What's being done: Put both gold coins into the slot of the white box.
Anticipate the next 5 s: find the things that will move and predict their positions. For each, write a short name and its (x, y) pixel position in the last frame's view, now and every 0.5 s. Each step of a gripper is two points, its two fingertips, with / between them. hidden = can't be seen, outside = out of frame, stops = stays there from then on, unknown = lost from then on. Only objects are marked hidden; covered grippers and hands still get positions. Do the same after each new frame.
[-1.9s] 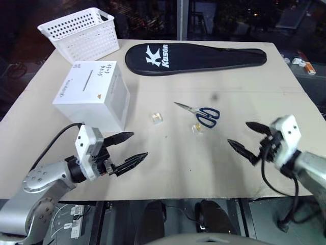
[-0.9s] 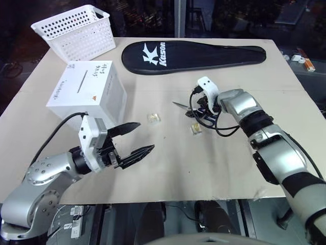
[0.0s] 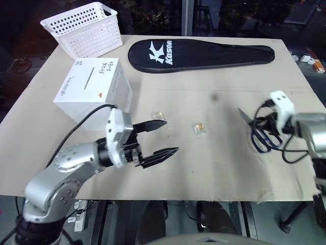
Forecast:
blue-handled scissors: (261, 132) (271, 146) stops
gold coin: (198, 126) (198, 126) (198, 126) (198, 126) (197, 126) (196, 125) (196, 118) (185, 118) (181, 118) (177, 114) (136, 82)
left gripper: (167, 122)/(179, 148) (170, 123)/(181, 147) (151, 125)/(165, 146) (140, 128)/(155, 148) (139, 130)/(154, 150) (139, 129)/(154, 148) (149, 121)/(162, 139) (172, 114)/(176, 121) (178, 114)/(180, 119) (175, 113)/(177, 117) (134, 82)/(135, 85)
right gripper: (256, 119)/(250, 124) (261, 122)/(245, 132) (224, 119)/(211, 127) (203, 122)/(196, 127) (200, 124)/(195, 128) (198, 125)/(195, 127) (198, 118)/(196, 120) (188, 116)/(187, 120) (184, 116)/(183, 121) (182, 115)/(180, 121) (191, 88)/(179, 113)

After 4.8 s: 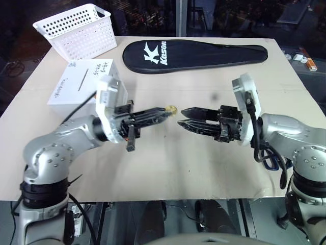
gold coin: (172, 110) (115, 77) (87, 75) (79, 76) hidden hidden hidden hidden hidden hidden hidden
gold coin: hidden (156, 116) (156, 116) (156, 116) (156, 116) (156, 116) (155, 116) (154, 114) (155, 108) (156, 103) (158, 104)
left gripper: (170, 109)/(172, 112) (114, 77)/(115, 79) (87, 74)/(88, 76) (82, 72)/(83, 75) (92, 69)/(96, 73) (108, 109)/(121, 119) (105, 121)/(118, 133) (105, 124)/(118, 136) (121, 116)/(128, 124) (144, 102)/(146, 105) (154, 99)/(156, 102)
right gripper: (181, 112)/(177, 122) (190, 79)/(177, 108) (185, 69)/(173, 102) (185, 71)/(173, 102) (184, 84)/(170, 110) (169, 109)/(156, 121) (158, 114)/(152, 119) (157, 113)/(153, 116) (157, 107)/(154, 111) (159, 101)/(156, 106) (161, 102)/(158, 107)

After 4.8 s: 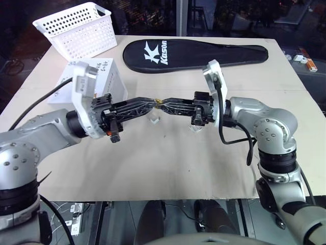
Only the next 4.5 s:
gold coin: (158, 103) (158, 107) (158, 107) (159, 107) (159, 107) (150, 98) (89, 64) hidden hidden hidden
left gripper: (155, 100)/(157, 103) (152, 99)/(154, 102) (153, 103)/(154, 106) (154, 105)/(156, 108) (156, 106)/(158, 110) (146, 98)/(148, 100) (88, 65)/(89, 67) (78, 63)/(79, 66) (82, 71)/(83, 74) (90, 72)/(91, 75)
right gripper: (160, 101)/(157, 106) (162, 104)/(159, 109) (162, 105)/(159, 110) (162, 105)/(159, 110) (162, 106)/(159, 110) (168, 96)/(162, 115) (192, 80)/(183, 111) (201, 76)/(191, 109) (205, 74)/(194, 108) (209, 73)/(197, 108)

